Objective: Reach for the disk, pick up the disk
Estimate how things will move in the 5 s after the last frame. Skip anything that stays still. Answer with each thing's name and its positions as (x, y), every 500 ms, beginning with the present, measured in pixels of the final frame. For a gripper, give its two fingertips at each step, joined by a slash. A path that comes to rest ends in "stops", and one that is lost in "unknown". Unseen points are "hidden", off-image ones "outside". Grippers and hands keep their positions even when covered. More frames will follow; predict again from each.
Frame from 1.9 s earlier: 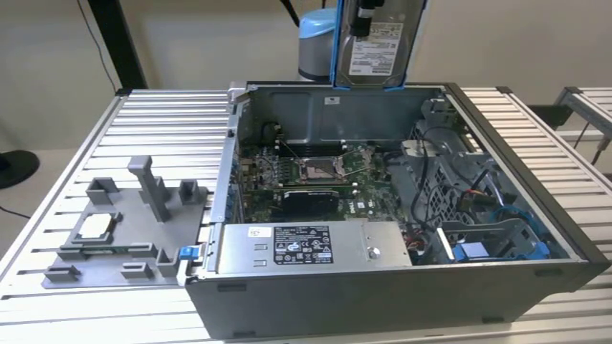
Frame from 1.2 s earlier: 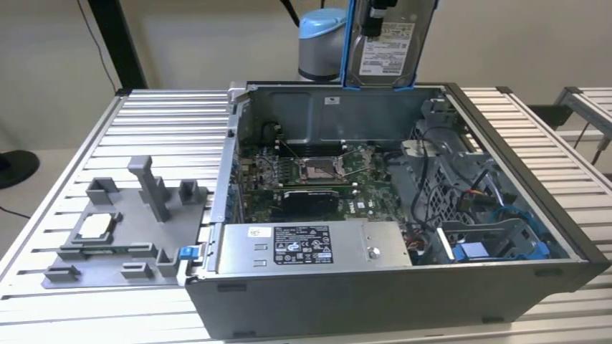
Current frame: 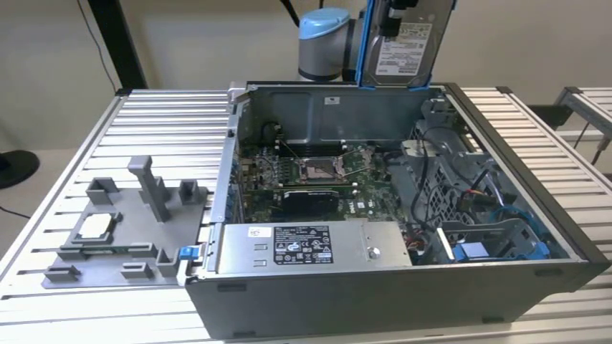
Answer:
hard disk in blue caddy: (405, 33) (413, 33) (420, 33) (426, 33) (431, 33) (437, 33) (444, 33) (451, 33) stops
gripper: (395, 31)/(395, 31) (402, 31)/(402, 31) (408, 31)/(408, 31) (414, 31)/(414, 31) (420, 31)/(420, 31) (427, 31)/(427, 31) (433, 31)/(433, 31) (440, 31)/(440, 31) stops

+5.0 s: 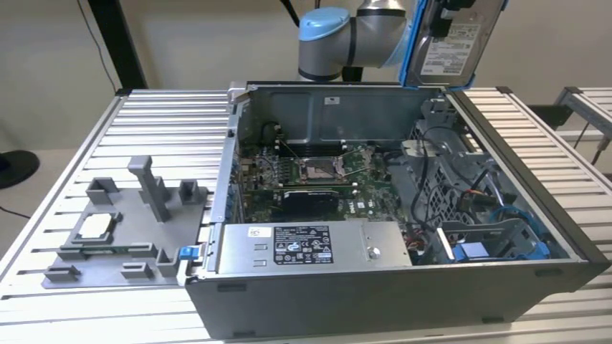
hard disk in blue caddy: (453, 33) (455, 35) (458, 36) (461, 38) (463, 40) (465, 41) (467, 43) (470, 44) (472, 45) stops
gripper: (442, 31)/(442, 31) (443, 32)/(443, 32) (446, 35)/(446, 35) (448, 37)/(448, 37) (450, 39)/(450, 39) (452, 41)/(452, 41) (453, 42)/(453, 42) (455, 44)/(455, 44) (457, 46)/(457, 46) stops

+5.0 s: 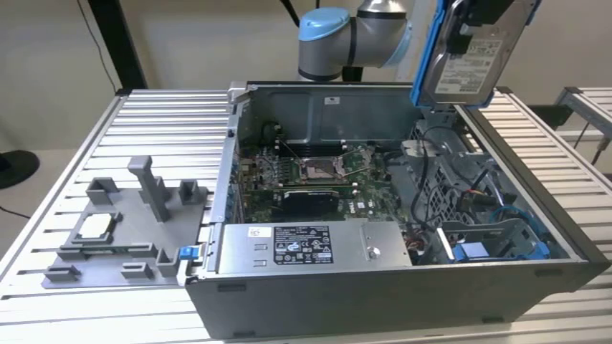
hard disk in blue caddy: (475, 48) (479, 51) (483, 54) (487, 56) (491, 58) (493, 60) (497, 63) (499, 65) (502, 67) (505, 69) (508, 72)
gripper: (460, 49)/(460, 49) (463, 52)/(463, 52) (466, 56)/(466, 56) (469, 58)/(469, 58) (471, 61)/(471, 61) (474, 64)/(474, 64) (477, 66)/(477, 66) (479, 69)/(479, 69) (481, 71)/(481, 71) (484, 74)/(484, 74) (487, 77)/(487, 77)

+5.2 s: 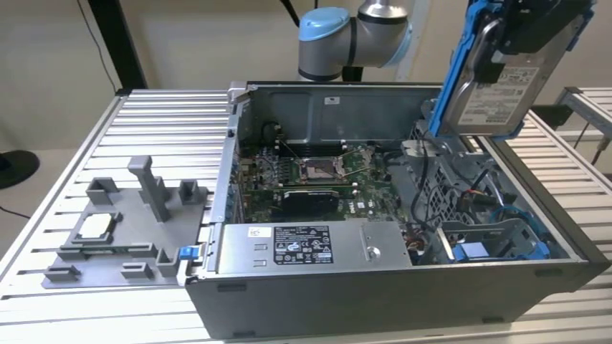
hard disk in blue caddy: (510, 74) (516, 78) (521, 84) (525, 88) (530, 93) (533, 97) (537, 101) (540, 105) (544, 110) (548, 116) (552, 121)
gripper: (488, 78)/(488, 78) (493, 83)/(493, 83) (499, 89)/(499, 89) (504, 94)/(504, 94) (508, 99)/(508, 99) (512, 103)/(512, 103) (517, 108)/(517, 108) (521, 113)/(521, 113) (528, 120)/(528, 120) (534, 126)/(534, 126) (540, 133)/(540, 133)

